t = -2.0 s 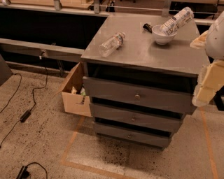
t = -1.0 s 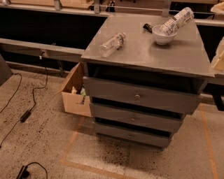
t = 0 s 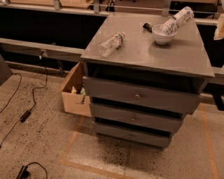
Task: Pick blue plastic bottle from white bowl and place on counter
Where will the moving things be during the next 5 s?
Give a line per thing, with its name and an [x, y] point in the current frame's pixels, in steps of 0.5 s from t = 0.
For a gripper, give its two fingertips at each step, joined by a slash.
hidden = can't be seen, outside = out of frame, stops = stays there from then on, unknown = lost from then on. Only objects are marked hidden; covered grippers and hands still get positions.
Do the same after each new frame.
gripper with yellow fingers: [216, 38]/[223, 0] [219, 43]/[223, 0] [218, 47]/[222, 0] [216, 45]/[217, 0] [212, 43]/[209, 0] [210, 40]/[200, 0] [207, 37]/[193, 0] [200, 36]/[185, 0] [195, 35]/[180, 1] [191, 29]/[180, 6] [186, 23]/[180, 10]

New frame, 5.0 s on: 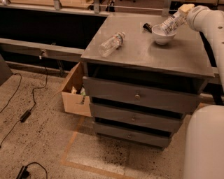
blue-labelled plastic bottle: [173, 23] [180, 15] [192, 6] [198, 2] [198, 5] [197, 15] [192, 32] [183, 42] [176, 48] [176, 51] [175, 53]
gripper with yellow fingers: [186, 23]/[180, 10] [194, 13]/[188, 3] [209, 3]/[203, 0] [217, 3]/[213, 0] [216, 12]/[216, 0] [214, 25]/[216, 6] [208, 44]/[211, 25] [199, 54]/[201, 37] [192, 59]/[194, 43] [192, 63]/[192, 41] [191, 67]/[190, 40]

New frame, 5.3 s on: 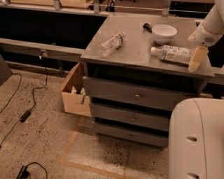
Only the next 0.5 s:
gripper with yellow fingers: [191, 70]/[189, 39] [200, 67]/[204, 32]

